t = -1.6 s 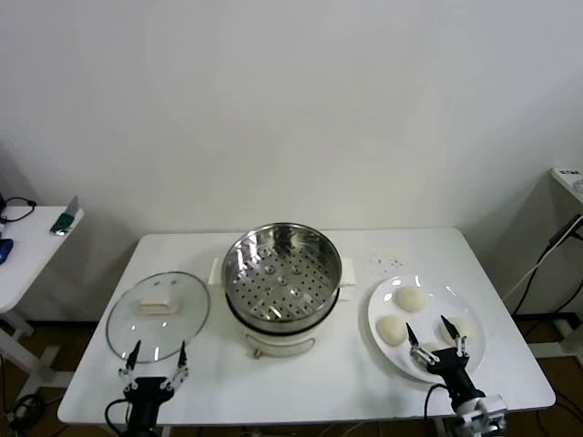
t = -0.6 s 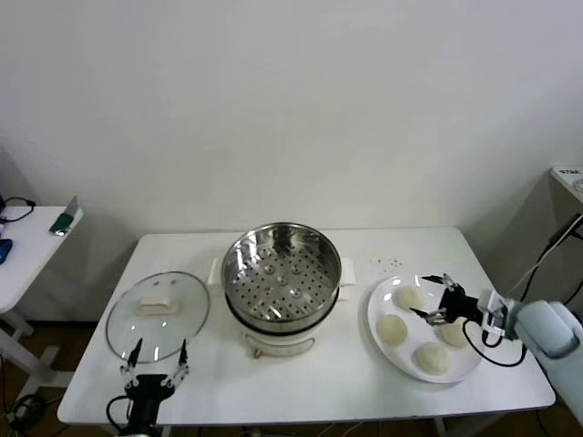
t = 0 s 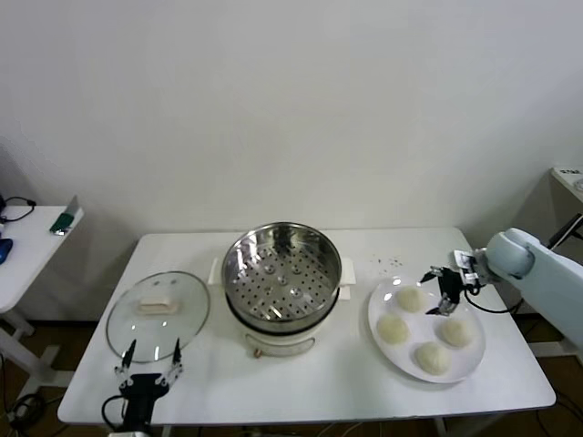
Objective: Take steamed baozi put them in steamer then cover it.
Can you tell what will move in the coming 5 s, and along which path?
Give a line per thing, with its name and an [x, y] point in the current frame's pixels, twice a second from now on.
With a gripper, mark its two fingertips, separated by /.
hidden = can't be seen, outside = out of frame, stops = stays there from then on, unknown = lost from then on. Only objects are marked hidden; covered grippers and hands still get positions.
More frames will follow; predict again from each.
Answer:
white baozi: [411, 298] [411, 298] [411, 298] [410, 296] [409, 290] [385, 262] [347, 218] [303, 228] [285, 250] [282, 258] [282, 258]
robot's right gripper: [421, 284]/[426, 315] [413, 280]/[420, 308] [408, 284]/[416, 313] [407, 287]/[415, 312] [407, 281]/[415, 304] [389, 236]/[402, 260] [331, 201]/[354, 219] [281, 226]/[309, 234] [269, 255]/[297, 256] [266, 257]/[299, 258] [286, 230]/[319, 240]

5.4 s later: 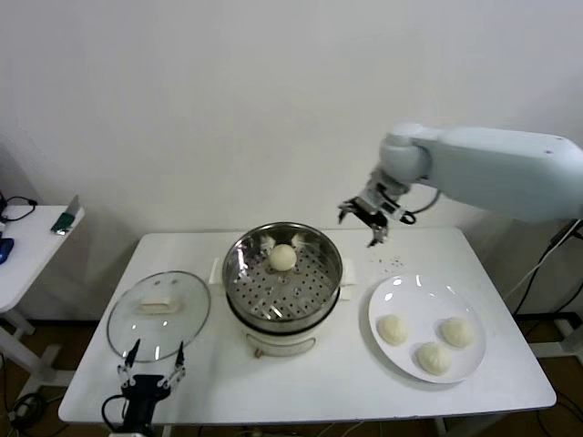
white baozi: [392, 330] [392, 330] [392, 330] [392, 330] [392, 330] [394, 304] [398, 262] [346, 219] [284, 232] [258, 265] [257, 277]
robot's left gripper: [139, 341]/[180, 343] [137, 343]/[179, 344] [135, 347]/[177, 348] [134, 350]/[176, 350] [131, 350]/[172, 350] [131, 351]/[172, 350] [138, 346]/[179, 346] [144, 344]/[185, 346] stops
robot's right gripper: [355, 230]/[379, 257] [403, 280]/[416, 313] [399, 307]/[409, 339] [388, 311]/[397, 343] [386, 316]/[394, 345] [388, 311]/[395, 336] [389, 244]/[395, 268] [331, 204]/[335, 228] [274, 226]/[278, 251] [252, 259]/[258, 284] [253, 267]/[260, 297]

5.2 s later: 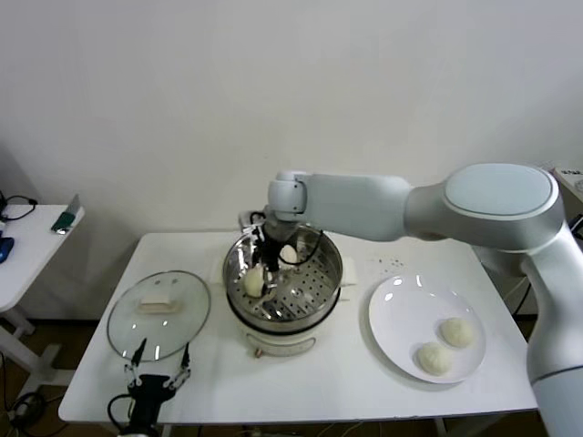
white baozi: [434, 358] [434, 358] [434, 358] [434, 358] [434, 358] [432, 354] [421, 323] [404, 291] [349, 264] [301, 283] [288, 304]
robot's left gripper: [145, 340]/[186, 343] [148, 340]/[189, 344] [145, 340]/[187, 343] [141, 347]/[183, 349] [138, 352]/[180, 354] [139, 351]/[181, 353] [140, 350]/[181, 352] [140, 351]/[182, 353] [145, 352]/[186, 355] stops
robot's right gripper: [255, 264]/[263, 294] [307, 239]/[318, 269] [384, 275]/[399, 309] [420, 321]/[438, 357] [424, 340]/[442, 375] [425, 345]/[441, 375] [419, 335]/[435, 362] [389, 275]/[413, 294] [326, 255]/[356, 264] [279, 288]/[310, 289] [269, 310]/[302, 309]

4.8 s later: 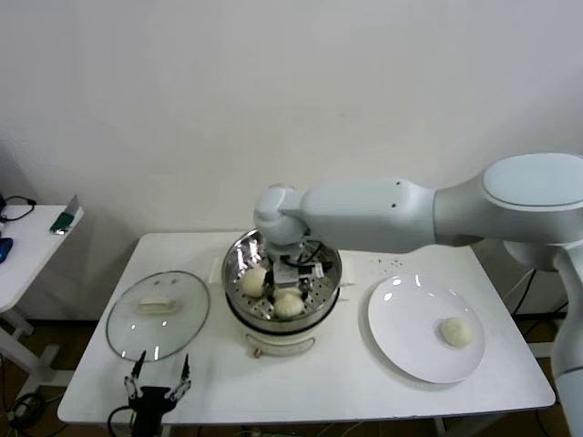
white baozi: [456, 331] [456, 331] [456, 331] [456, 331] [456, 331] [456, 331] [456, 331] [457, 330] [450, 314] [393, 255] [350, 228]
robot's left gripper: [145, 352]/[185, 355] [146, 352]/[186, 355] [150, 348]/[190, 351] [148, 349]/[188, 353] [145, 352]/[186, 355] [147, 353]/[188, 357] [147, 354]/[188, 358] [147, 355]/[187, 358] [149, 354]/[190, 357] [160, 348]/[200, 352] [169, 342]/[208, 347]
robot's right gripper: [272, 306]/[302, 305] [265, 306]/[302, 303] [291, 265]/[327, 272] [365, 245]/[386, 274] [425, 286]/[438, 318] [442, 307]/[453, 339] [448, 314]/[459, 346] [452, 319]/[460, 345] [444, 304]/[452, 328] [398, 233]/[403, 255] [330, 211]/[335, 235]

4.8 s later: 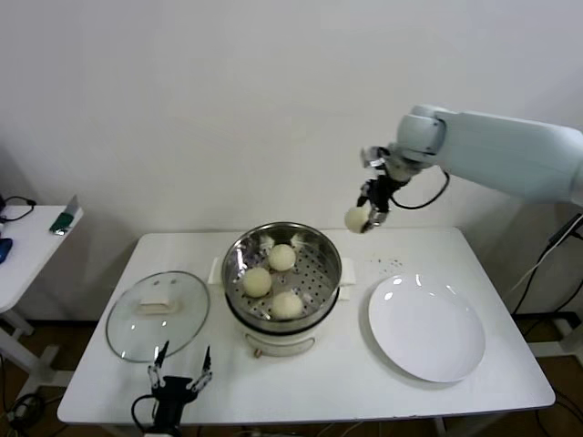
white baozi: [358, 219] [338, 241] [317, 263] [310, 272] stops
robot's left gripper: [167, 342]/[206, 347] [165, 343]/[204, 348] [161, 342]/[200, 346] [159, 342]/[198, 347] [158, 342]/[198, 346] [153, 340]/[193, 344] [145, 335]/[186, 339] [132, 328]/[174, 333] [124, 310]/[159, 325] [153, 298]/[165, 321] [157, 289]/[161, 311]
robot's right gripper: [355, 210]/[360, 234] [309, 229]/[314, 252] [308, 255]/[314, 278] [307, 264]/[314, 287] [305, 255]/[313, 284] [305, 226]/[311, 257] [328, 203]/[323, 237] [352, 194]/[332, 222] [394, 216]/[365, 233] [432, 252]/[401, 261] [443, 268]/[412, 277]

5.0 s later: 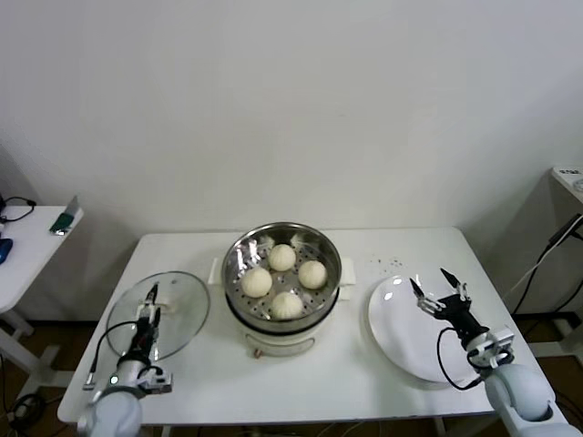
glass lid with white handle: [159, 316] [159, 316] [154, 316] [149, 316] [134, 313] [113, 305] [145, 275] [213, 266] [251, 266] [288, 266] [285, 269]
robot's left gripper: [157, 289]/[161, 311] [153, 280]/[155, 301] [157, 279]/[160, 295] [157, 287]/[158, 290] [140, 282]/[141, 285] [118, 274]/[119, 276] [133, 241]/[134, 244] [203, 231]/[204, 234] [249, 227]/[250, 230] [285, 230]/[285, 233] [288, 236]/[288, 239]
robot's right gripper: [443, 268]/[412, 277] [444, 273]/[413, 282] [441, 278]/[410, 287] [439, 281]/[408, 291] [440, 279]/[410, 290] [437, 279]/[407, 290] [429, 277]/[400, 289] [418, 274]/[390, 286] [420, 274]/[392, 286] [430, 274]/[402, 285] [435, 272]/[407, 282]

